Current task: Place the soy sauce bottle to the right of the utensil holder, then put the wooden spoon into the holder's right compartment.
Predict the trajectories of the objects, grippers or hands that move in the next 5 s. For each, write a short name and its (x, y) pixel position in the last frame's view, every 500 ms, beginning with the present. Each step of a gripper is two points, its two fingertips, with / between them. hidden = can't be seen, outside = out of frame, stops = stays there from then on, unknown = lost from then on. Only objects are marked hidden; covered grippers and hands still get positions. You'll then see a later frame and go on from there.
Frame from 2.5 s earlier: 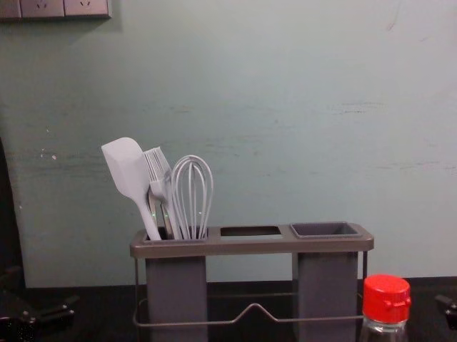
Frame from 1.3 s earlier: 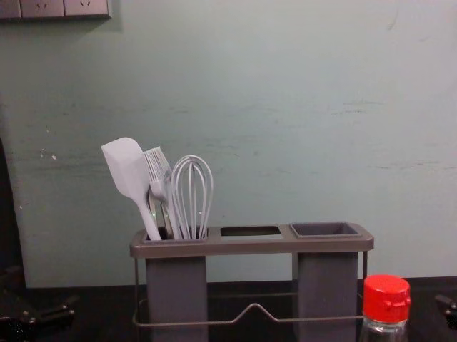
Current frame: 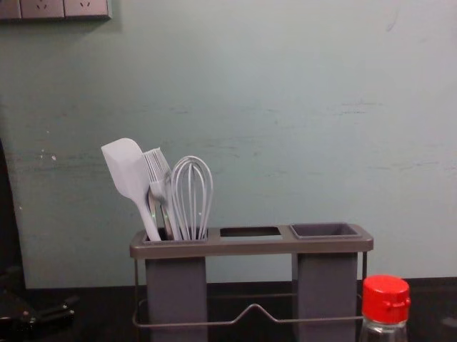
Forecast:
red-capped soy sauce bottle: (386, 314) (386, 314) (386, 314) (390, 313) (413, 309) (436, 306) (454, 301) (448, 291) (431, 284) (416, 282) (410, 281)
robot's right gripper: (452, 337)/outside (383, 329)/(419, 280) (340, 321)/(378, 281) (332, 317)/(369, 280) (345, 306)/(364, 286) (395, 275)/(410, 260) (442, 246)/(456, 234) (434, 223)/(447, 213) (409, 226)/(422, 218) (389, 222)/(402, 215) (383, 224)/(397, 217)

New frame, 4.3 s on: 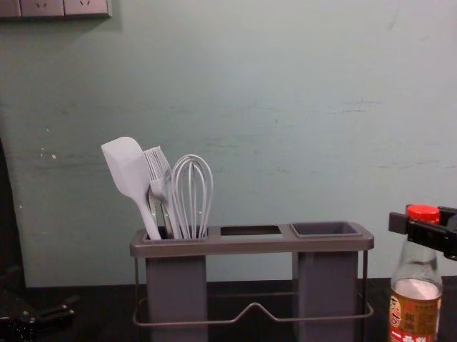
red-capped soy sauce bottle: (418, 282) (413, 282) (407, 281) (403, 281) (403, 284) stops
robot's right gripper: (395, 223)/(408, 216) (385, 223)/(398, 216) (382, 225)/(396, 218) (380, 224)/(394, 218) (375, 222)/(405, 209) (401, 227)/(442, 207) (387, 302)/(429, 267) outside/(368, 336) outside outside outside

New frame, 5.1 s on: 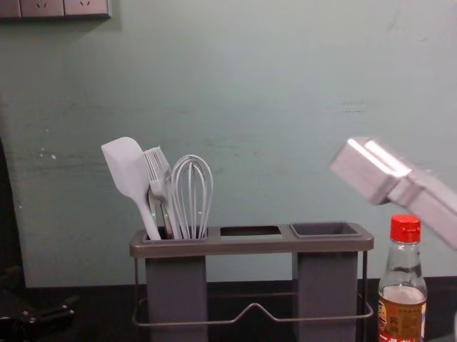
robot's right gripper: outside outside outside outside outside outside outside outside outside outside (265, 264)/(316, 236)

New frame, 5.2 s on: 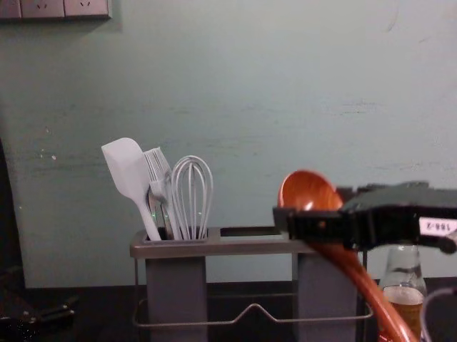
wooden spoon: (346, 259) (370, 207) (370, 177) (369, 178) (379, 148) (383, 103) (364, 100) (346, 98) (336, 106) (333, 120) (330, 120)
robot's right gripper: (277, 231)/(328, 208) (310, 139)/(368, 122) (312, 112)/(373, 96) (312, 110)/(372, 94) (321, 84)/(382, 67) (336, 29)/(393, 14) (326, 20)/(378, 10) (306, 32)/(357, 25) (301, 47)/(352, 42) (298, 65)/(349, 58) (297, 57)/(348, 51)

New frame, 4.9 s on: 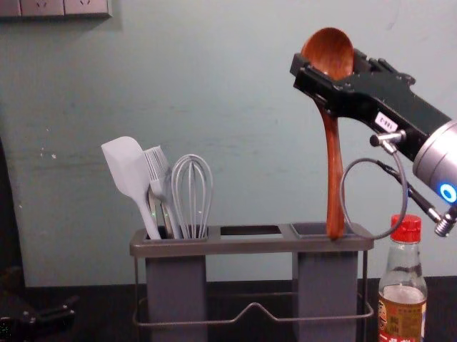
wooden spoon: (331, 123) (327, 109) (319, 130) (317, 157) (314, 181) (311, 199) (316, 233) (338, 235) (347, 237) stops
robot's right gripper: (297, 63)/(347, 56) (294, 50)/(343, 44) (282, 73)/(330, 65) (283, 98)/(330, 90) (279, 124)/(326, 114) (280, 132)/(329, 123) (285, 121)/(346, 111) (326, 102)/(396, 94) (395, 180)/outside outside outside

